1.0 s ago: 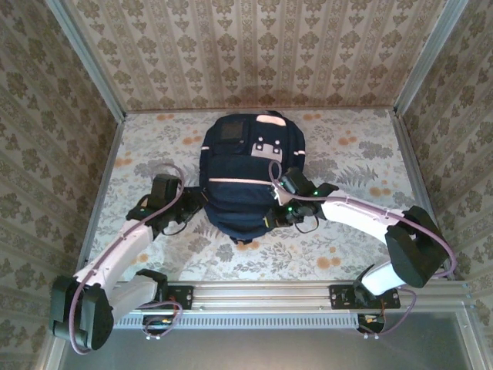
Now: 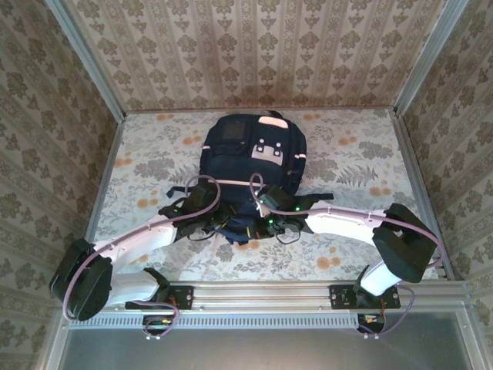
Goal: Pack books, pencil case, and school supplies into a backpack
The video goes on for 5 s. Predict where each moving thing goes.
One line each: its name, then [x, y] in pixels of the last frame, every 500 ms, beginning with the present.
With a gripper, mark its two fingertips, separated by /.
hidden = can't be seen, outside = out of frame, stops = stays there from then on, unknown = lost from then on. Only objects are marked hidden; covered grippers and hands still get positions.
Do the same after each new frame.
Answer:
navy blue backpack: [250, 175] [249, 175] [248, 174] [242, 172] [239, 171] [239, 171] [239, 171] [239, 171] [244, 173] [256, 177] [264, 181]
robot's left gripper: [214, 213]/[219, 209] [209, 207]/[209, 207] [199, 207]/[200, 205] [169, 212]/[181, 201] [181, 226]/[191, 213] [183, 214]/[190, 204] [187, 212]/[190, 207] [186, 211]/[188, 208] [182, 212]/[190, 202] [174, 203]/[194, 187] [168, 190]/[192, 179]
robot's right gripper: [251, 233]/[252, 233] [265, 226]/[265, 226] [273, 222]/[273, 222] [233, 229]/[233, 229] [231, 230]/[232, 230] [232, 230]/[232, 230] [234, 230]/[234, 230] [256, 225]/[257, 225] [278, 213]/[278, 213] [306, 197]/[307, 197] [315, 193]/[331, 201]

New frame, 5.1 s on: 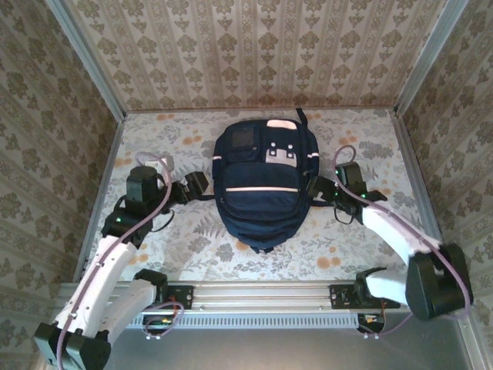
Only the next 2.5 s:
robot's left gripper: [165, 186]/[191, 175] [151, 159]/[183, 160] [127, 188]/[155, 182] [133, 184]/[160, 179] [137, 181]/[164, 178] [137, 181]/[164, 178]
robot's right gripper: [314, 188]/[337, 198] [337, 160]/[364, 170] [336, 165]/[366, 165] [343, 181]/[369, 185] [330, 168]/[357, 168] [330, 169]/[357, 169]

